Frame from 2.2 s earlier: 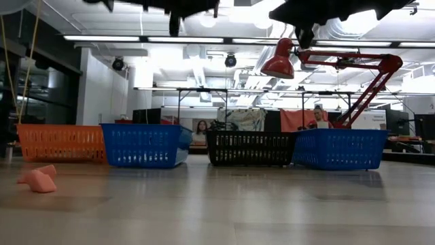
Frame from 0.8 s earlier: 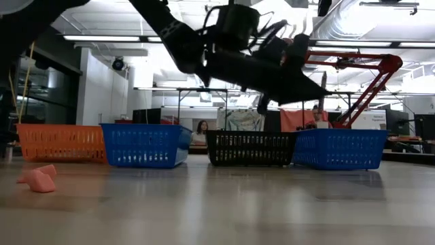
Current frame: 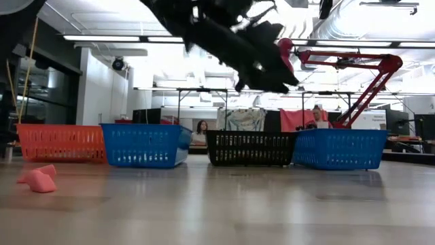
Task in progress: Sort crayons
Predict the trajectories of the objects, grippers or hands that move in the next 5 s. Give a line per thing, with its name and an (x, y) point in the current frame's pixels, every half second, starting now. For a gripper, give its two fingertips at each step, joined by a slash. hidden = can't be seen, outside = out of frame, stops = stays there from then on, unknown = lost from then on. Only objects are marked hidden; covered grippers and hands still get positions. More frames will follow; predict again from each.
robot's left gripper: (290, 94)/(299, 87) (238, 41)/(242, 30) (188, 4)/outside (187, 6)/outside stops
robot's right gripper: outside outside outside outside outside outside outside outside outside outside (401, 123)/(401, 123)

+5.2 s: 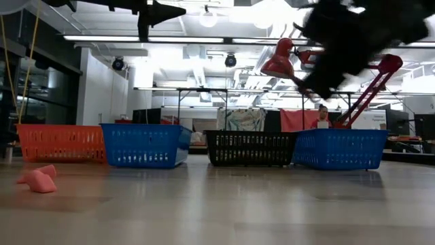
brown crayon: (297, 83) (270, 51) (242, 20) (255, 39) (303, 94) (323, 118) (326, 126) hidden hidden hidden hidden
robot's right gripper: (300, 90)/(300, 90) (230, 4)/(230, 4) (228, 2)/(228, 2) (237, 26)/(237, 26) (309, 96)/(309, 96) (326, 127)/(326, 127) (327, 127)/(332, 131) (307, 77)/(314, 94) outside/(270, 12) outside/(245, 3) outside/(245, 4)

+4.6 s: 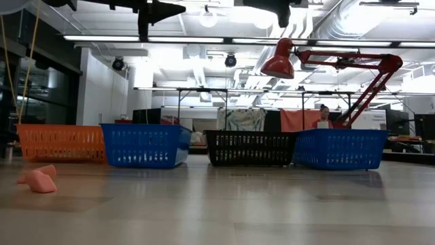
robot's right gripper: outside/(244, 2) outside/(245, 4) (248, 11)/(251, 25) (300, 95)/(308, 101) (300, 147)/(307, 150) (302, 161)/(310, 161) (302, 159)/(310, 157) (312, 161)/(321, 159) (330, 162)/(338, 160) (333, 161)/(336, 161) (334, 161)/(334, 161)

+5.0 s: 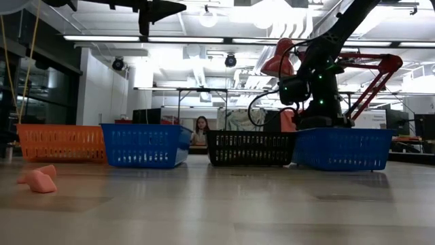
brown crayon: hidden (317, 121) (275, 74) (268, 44) (262, 13) (294, 43) (332, 125) hidden hidden hidden hidden
blue plastic basket: (343, 149) (343, 149) (343, 149) (343, 149) (343, 149) (343, 149) (334, 149) stops
robot's left gripper: (186, 6)/outside (186, 7)/outside (186, 7)/outside outside outside outside outside outside (187, 3)/outside (187, 3)/outside outside
robot's right gripper: (334, 161)/(334, 161) (312, 121)/(312, 121) (273, 74)/(273, 74) (256, 8)/(256, 8) outside (288, 38)/(288, 38) (329, 125)/(329, 125) (318, 113)/(318, 113) (319, 120)/(324, 125) (286, 54)/(291, 72) outside

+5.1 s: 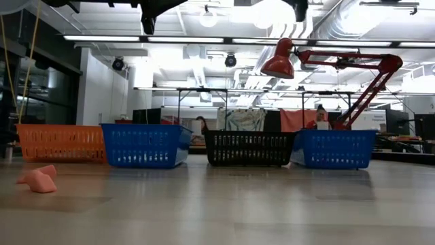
robot's left gripper: outside outside (188, 1)/outside outside outside outside outside (11, 76)/outside outside outside outside
robot's right gripper: outside outside/(248, 2) outside/(248, 4) outside/(251, 13) (275, 23)/(277, 36) (280, 29)/(282, 42) (279, 32)/(281, 44) (279, 32)/(281, 45) (279, 33)/(281, 45) (279, 33)/(281, 45) (279, 37)/(283, 48)

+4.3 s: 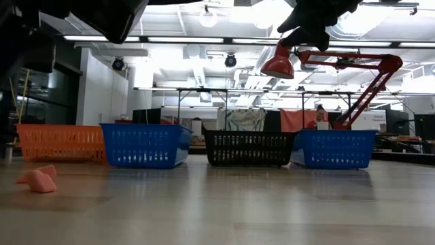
red crayon: hidden hidden hidden hidden hidden hidden hidden hidden hidden (75, 50) (205, 4)
robot's left gripper: outside outside outside outside outside outside outside outside outside (97, 59)/(97, 58) outside
robot's right gripper: (279, 33)/(281, 45) (279, 34)/(282, 46) (280, 37)/(283, 49) (280, 38)/(283, 49) (279, 39)/(283, 49) (281, 40)/(284, 51) stops

